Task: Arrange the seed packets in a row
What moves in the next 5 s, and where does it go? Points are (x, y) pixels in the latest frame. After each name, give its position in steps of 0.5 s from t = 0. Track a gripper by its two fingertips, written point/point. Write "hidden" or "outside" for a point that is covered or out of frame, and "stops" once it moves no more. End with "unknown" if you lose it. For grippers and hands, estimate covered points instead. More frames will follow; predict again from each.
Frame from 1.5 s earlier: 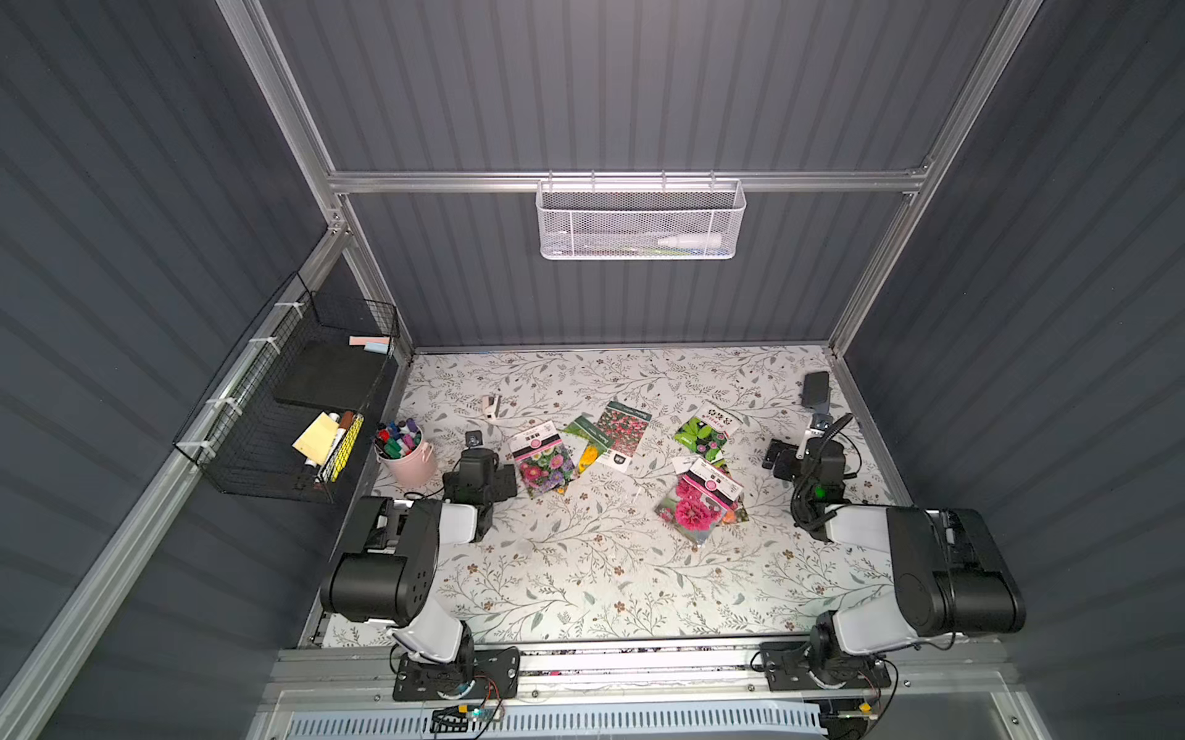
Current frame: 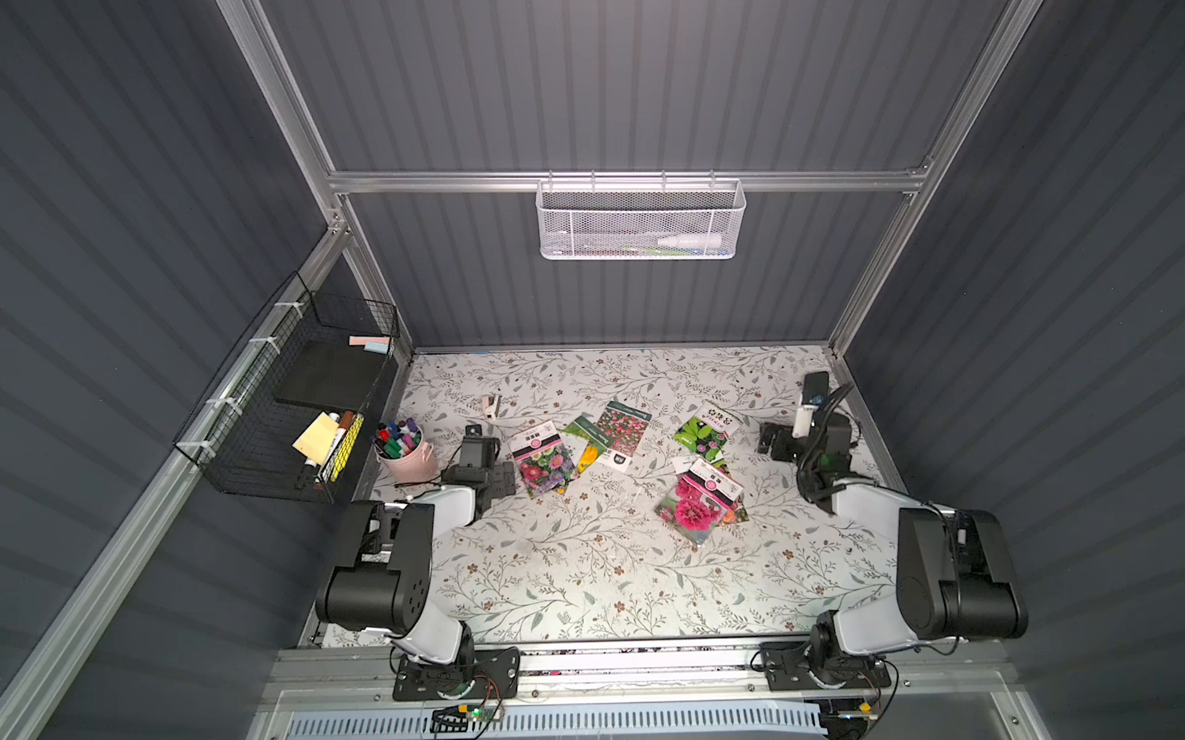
robot's left gripper: (460, 480)/(503, 476) (471, 525)/(515, 511) (481, 522)/(521, 502) (498, 483)/(532, 463) (527, 465)/(544, 449) (535, 475)/(540, 470) (538, 480)/(538, 480) (533, 475)/(533, 475) (547, 469)/(547, 468) (544, 451)/(545, 451) (552, 437)/(552, 437)
robot's right gripper: (762, 424)/(805, 429) (676, 411)/(707, 417) (569, 453)/(598, 457) (552, 454)/(580, 461) (549, 451)/(569, 459) (554, 456)/(570, 462) (562, 462)/(578, 469) (590, 453)/(614, 466) (584, 454)/(599, 479) (584, 444)/(595, 472) (567, 449)/(571, 480)

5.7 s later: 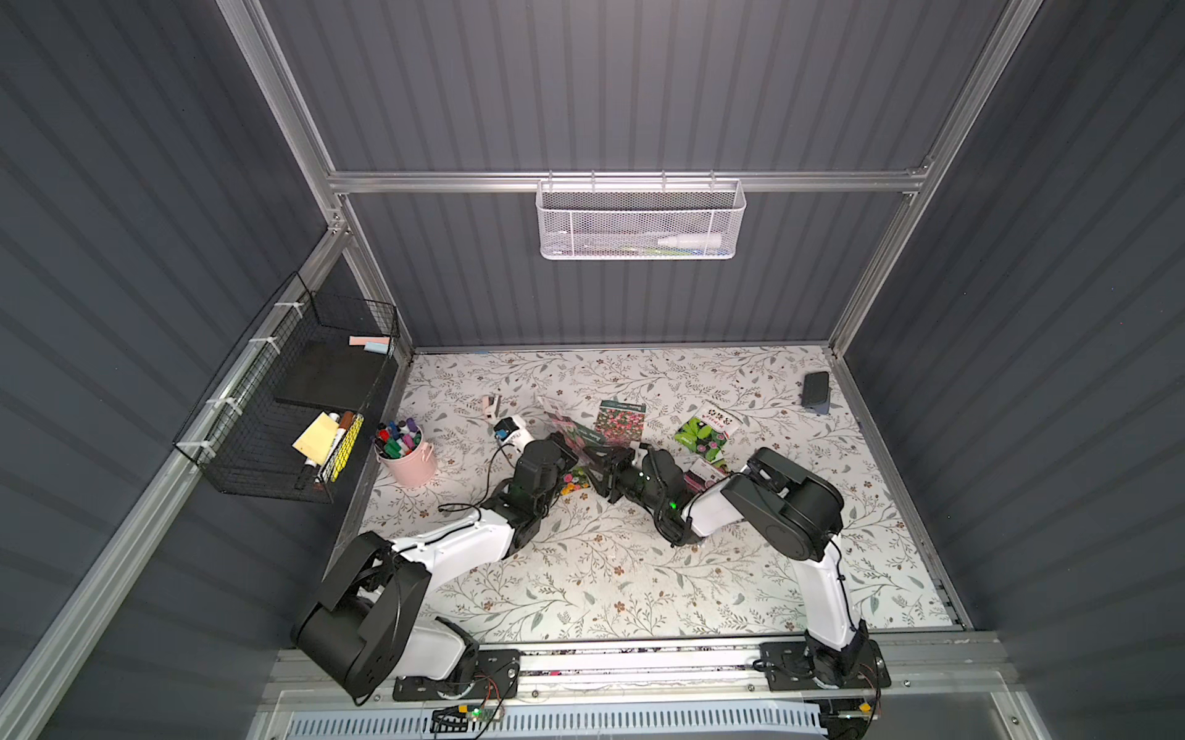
pink mixed-flower seed packet: (570, 438) (576, 440) (587, 453) (598, 494) (605, 490) (615, 487) (614, 487) (613, 482) (607, 486) (600, 494) (605, 461)
robot's left gripper: (563, 435)/(563, 435) (563, 440)/(563, 440) (548, 450)/(591, 439) (582, 455)/(615, 443) (607, 451)/(624, 431) (601, 473)/(617, 453) (605, 479)/(619, 456) (610, 468)/(613, 461) (604, 483)/(604, 483) (592, 489)/(592, 489) (600, 459)/(600, 459)
robot's right gripper: (583, 449)/(582, 465) (590, 450)/(590, 451) (615, 456)/(615, 456) (632, 485)/(633, 486) (644, 475)/(644, 476) (651, 463)/(651, 464) (651, 465)/(650, 465) (651, 470)/(651, 471) (647, 452)/(650, 460) (652, 444)/(665, 464) (635, 448)/(647, 471)

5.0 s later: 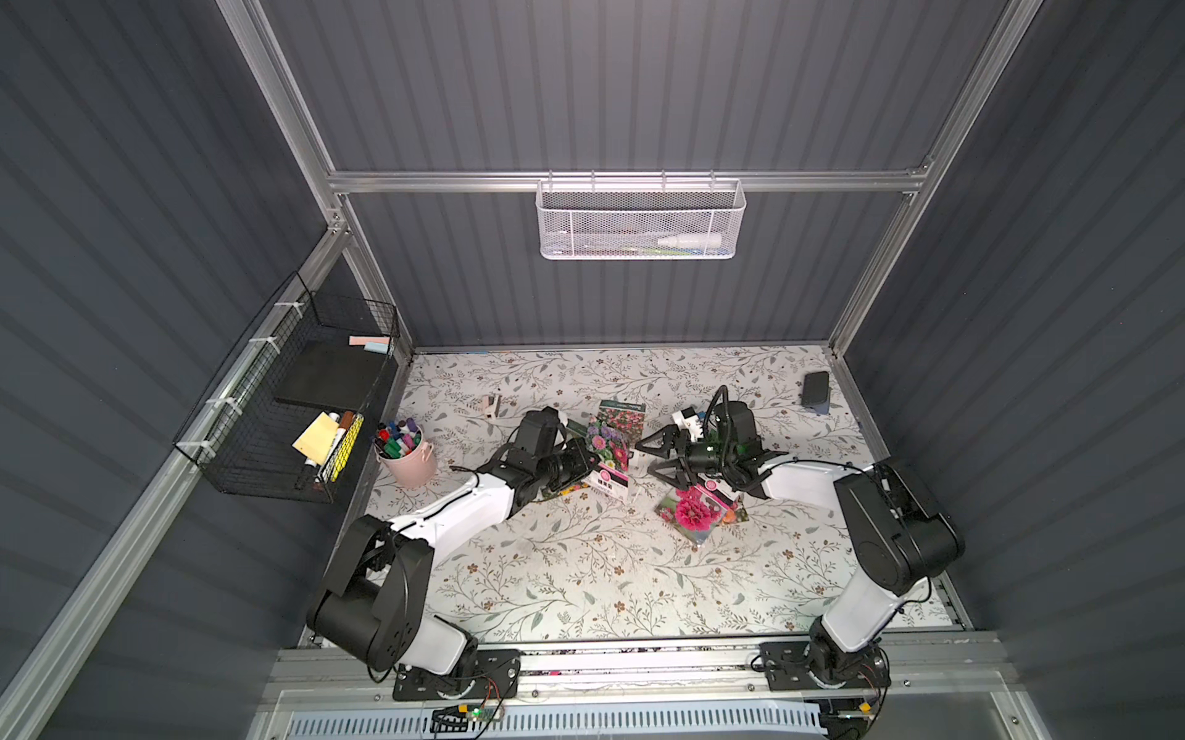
pink mixed-flower seed packet: (605, 461) (614, 448) (616, 442) (587, 457) (521, 488) (481, 507) (472, 515) stops
robot's left gripper: (600, 459)/(600, 459) (606, 445)/(606, 445) (606, 448)/(609, 444) (537, 478)/(574, 456) (439, 509)/(494, 497) (423, 514)/(480, 505) (424, 513)/(481, 505) (465, 514)/(516, 506) (536, 503)/(574, 490) (535, 485)/(566, 468) (548, 459)/(573, 441)
robot's right gripper: (635, 448)/(647, 471) (631, 437)/(635, 458) (623, 443)/(624, 444) (598, 454)/(598, 455) (524, 505)/(525, 505) (477, 513)/(477, 513) (461, 504)/(488, 526) (533, 487)/(559, 511) (568, 431)/(591, 443) (571, 455)/(593, 466) (566, 454)/(580, 464)

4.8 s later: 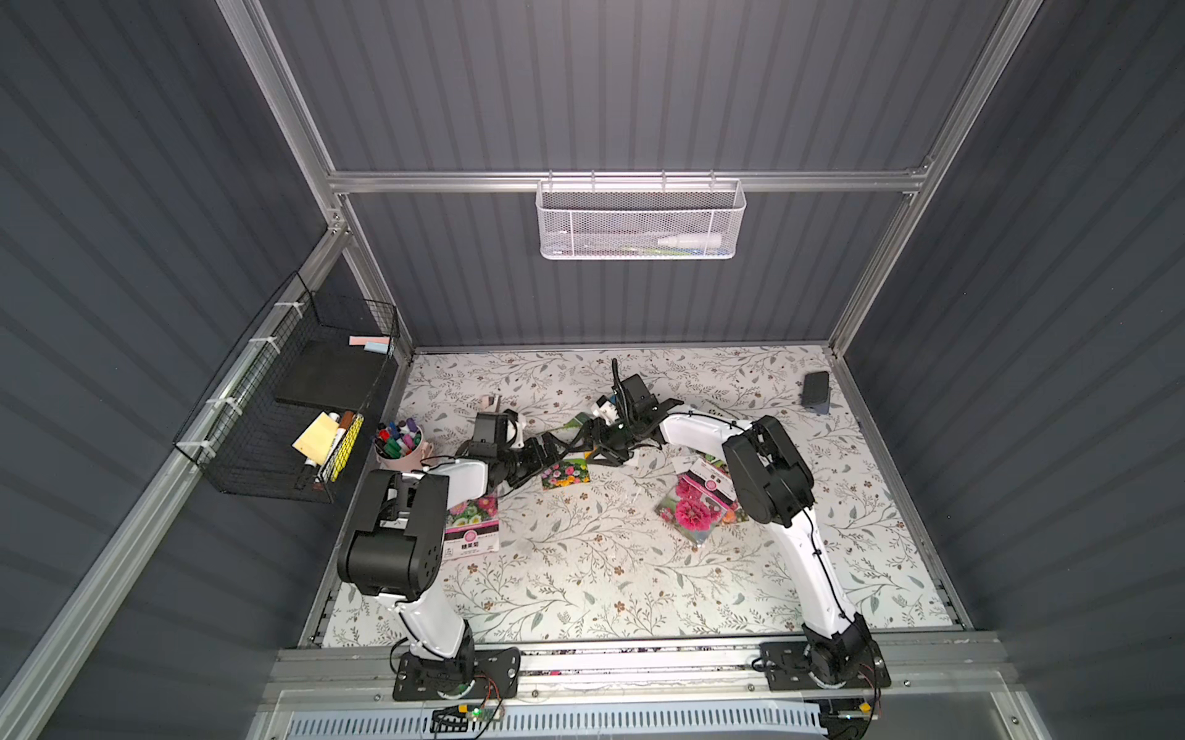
multicolour flower seed packet with wide white label: (563, 459) (574, 453) (592, 452) (603, 465) (602, 467) (604, 463) (572, 487) (581, 466) (585, 432) (593, 422) (598, 427)
yellow marigold seed packet: (580, 442) hidden (600, 440) (600, 440) (600, 440) (600, 440) (600, 444) (596, 435) (593, 421) stops
robot's left gripper: (542, 468)/(570, 452) (551, 457)/(574, 437) (554, 465)/(576, 443) (574, 451)/(587, 427) (601, 448)/(607, 431) (600, 456)/(600, 455) (572, 476)/(572, 476) (569, 447)/(569, 447) (585, 428)/(585, 428) (595, 420)/(595, 420) (594, 424)/(595, 423)
robot's right gripper: (566, 452)/(585, 463) (578, 463)/(582, 466) (599, 457)/(600, 457) (610, 480)/(610, 480) (609, 478)/(609, 478) (614, 475)/(614, 475) (623, 458)/(639, 476) (590, 445)/(601, 477) (602, 432)/(602, 464) (595, 431)/(592, 450) (599, 435)/(598, 436)

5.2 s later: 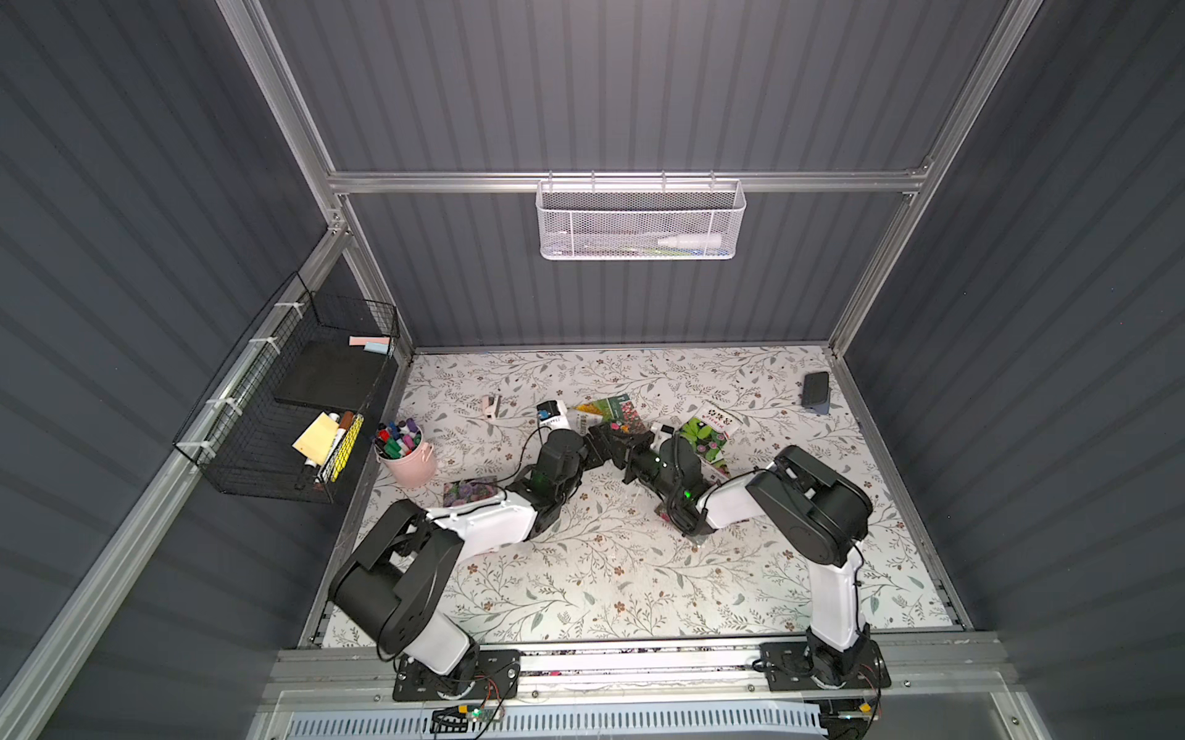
multicolour flower seed packet with wide white label: (600, 429) (600, 431) (552, 516) (539, 525) (531, 520) (538, 512) (543, 511) (531, 519) stops
robot's left gripper: (578, 436)/(609, 426) (526, 449)/(570, 437) (500, 483)/(549, 475) (488, 496)/(538, 489) (486, 503)/(536, 496) (488, 506)/(538, 499) (488, 507)/(537, 499) (488, 508)/(537, 501) (486, 508)/(536, 501) (482, 515)/(533, 508) (486, 499)/(536, 492)
robot's right gripper: (603, 433)/(603, 434) (603, 428)/(604, 429) (557, 501)/(557, 501) (541, 511)/(541, 512) (536, 509)/(540, 510) (519, 494)/(549, 492) (543, 478)/(574, 482) (519, 494)/(551, 491) (520, 502)/(554, 483) (533, 499)/(570, 475) (536, 495)/(571, 492)

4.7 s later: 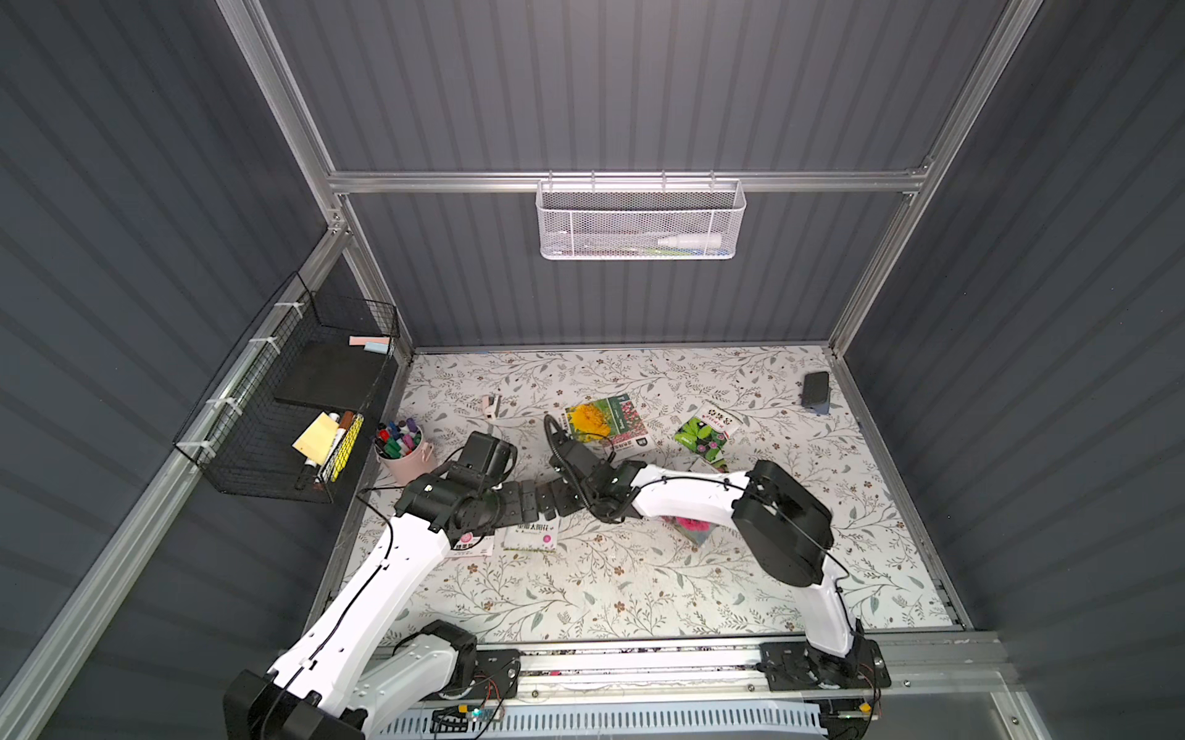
yellow marigold seed packet: (589, 424) (589, 424) (589, 424) (589, 424) (589, 424) (589, 424) (591, 423) (597, 419) (612, 412) (619, 398) (639, 408)
robot's left gripper: (484, 510)/(534, 503) (486, 495)/(536, 488) (487, 494)/(537, 487) (488, 493)/(538, 487) (517, 474)/(562, 468) (540, 436)/(572, 419) (553, 420)/(578, 400) (560, 419)/(581, 395) (561, 446)/(588, 421) (584, 462)/(606, 429) (590, 446)/(604, 413)
robot's right gripper: (538, 498)/(577, 481) (531, 509)/(563, 513) (519, 515)/(550, 522) (515, 513)/(544, 521) (587, 434)/(617, 442) (616, 404)/(640, 420) (605, 403)/(624, 421) (612, 420)/(616, 424) (626, 404)/(627, 405) (638, 395)/(639, 395) (652, 411)/(652, 411)

